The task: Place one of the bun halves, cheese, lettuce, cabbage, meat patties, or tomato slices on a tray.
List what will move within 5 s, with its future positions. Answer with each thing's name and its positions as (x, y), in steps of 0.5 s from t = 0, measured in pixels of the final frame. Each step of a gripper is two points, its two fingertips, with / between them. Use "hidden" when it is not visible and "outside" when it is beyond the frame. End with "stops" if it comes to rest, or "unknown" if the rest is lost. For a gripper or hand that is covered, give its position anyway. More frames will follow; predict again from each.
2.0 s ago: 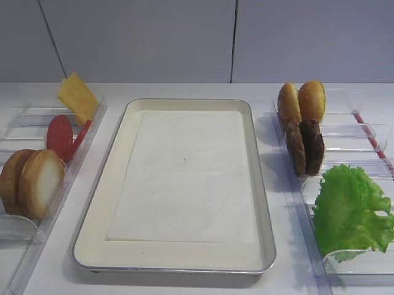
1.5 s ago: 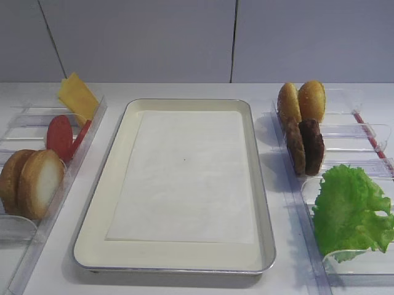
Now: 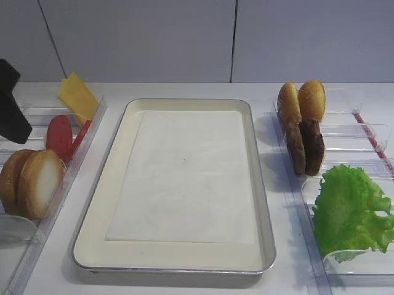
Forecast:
bun half with pale cut face: (41, 184) (41, 184) (41, 184) (41, 184) (41, 184) (42, 185) (40, 183) (39, 177) (50, 157) (115, 158) (170, 160)
robot's left gripper: outside/(22, 138) (19, 152)/(47, 150) (22, 155)/(50, 153) (23, 155)/(51, 153) (28, 161)/(55, 160) (33, 171)/(56, 169) (35, 171)/(45, 170) (33, 164)/(43, 163) (28, 141)/(38, 140) (103, 136)/(112, 133) (161, 149)/(168, 145)

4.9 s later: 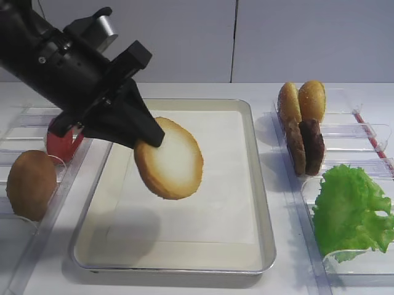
bun half with pale cut face: (169, 158) (178, 170) (186, 180) (184, 187) (177, 195) (177, 198) (176, 200) stops
robot's left gripper: (155, 148)/(162, 144) (174, 157)/(181, 153) (176, 174)/(181, 171) (170, 180)/(176, 177) (156, 192)/(174, 184) (138, 163)/(159, 156) (102, 131)/(127, 132) outside/(26, 162) outside outside outside

